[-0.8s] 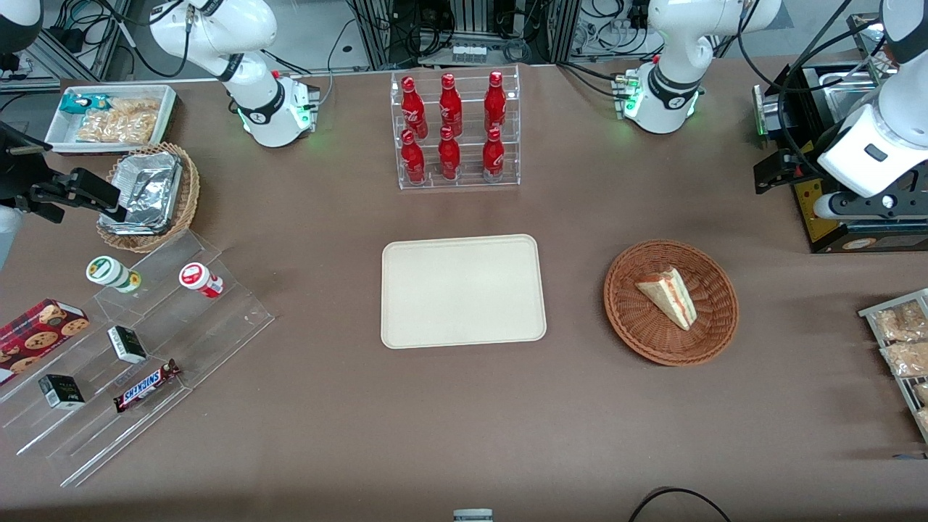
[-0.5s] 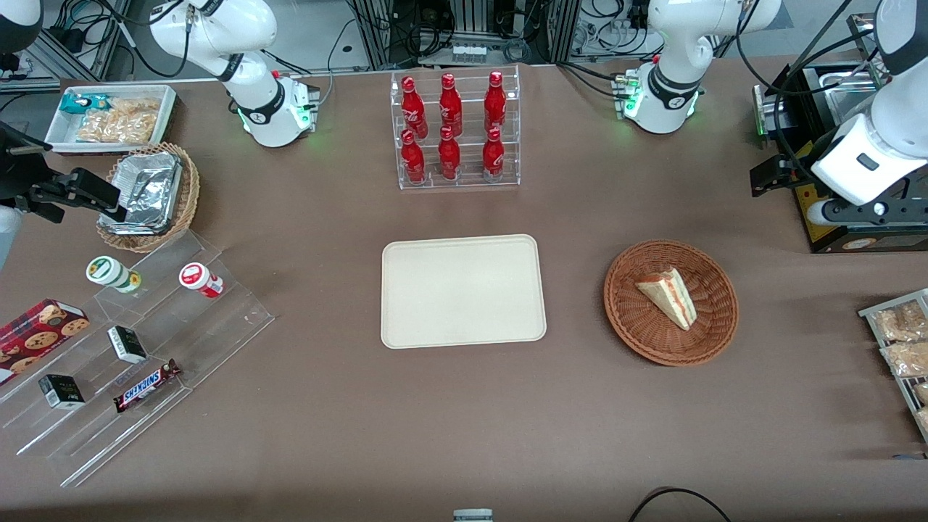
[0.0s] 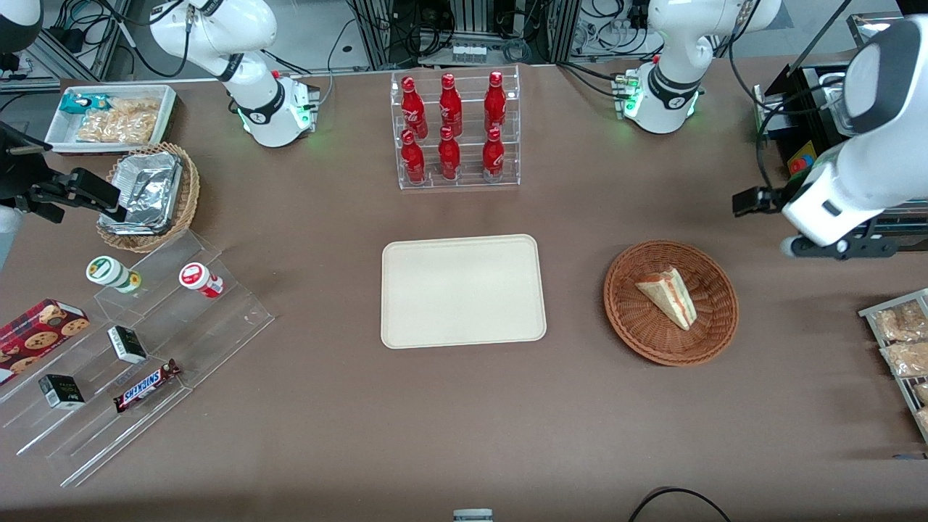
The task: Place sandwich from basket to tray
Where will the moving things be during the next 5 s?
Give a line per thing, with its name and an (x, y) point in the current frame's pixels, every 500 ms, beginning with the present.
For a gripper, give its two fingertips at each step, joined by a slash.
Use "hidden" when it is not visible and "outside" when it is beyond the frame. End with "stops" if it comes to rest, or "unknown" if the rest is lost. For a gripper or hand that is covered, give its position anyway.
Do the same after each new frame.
triangular sandwich: (668, 296) (668, 296) (668, 296) (668, 296) (668, 296) (668, 296) (670, 290) (636, 285) (582, 282) (524, 282) (477, 287)
gripper: (738, 212)/(793, 212) (715, 239)/(765, 237) (691, 261)/(735, 251) (676, 279)/(710, 256) (661, 289)/(684, 259) (655, 300)/(676, 269) (658, 289)/(669, 273) (667, 258)/(673, 254) (601, 249)/(607, 248) (518, 252)/(524, 251) (470, 262)/(477, 261)

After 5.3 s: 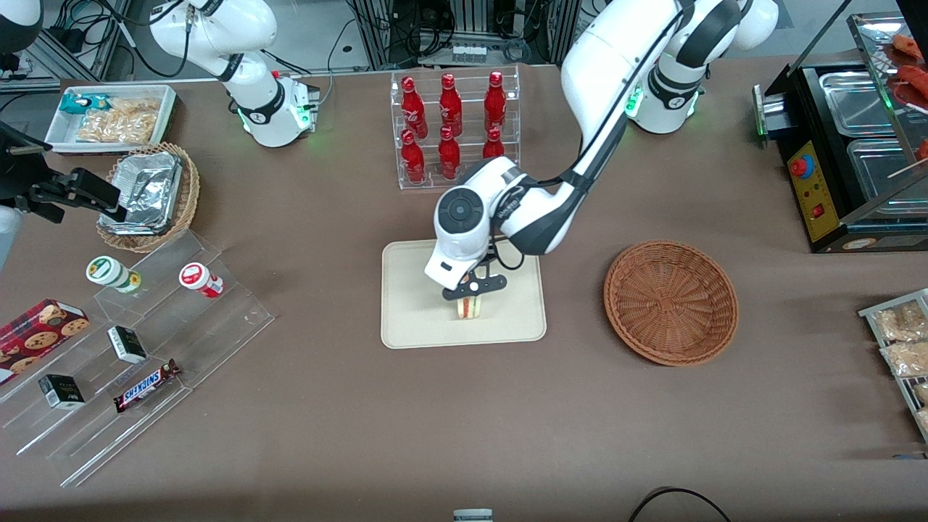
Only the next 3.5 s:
gripper: (465, 270)/(471, 268) (460, 269)/(465, 268) (446, 273)/(474, 265) (442, 262)/(482, 250) (478, 262)/(519, 249) (551, 253)/(596, 246) (640, 235)/(690, 233) (710, 213)/(764, 216)

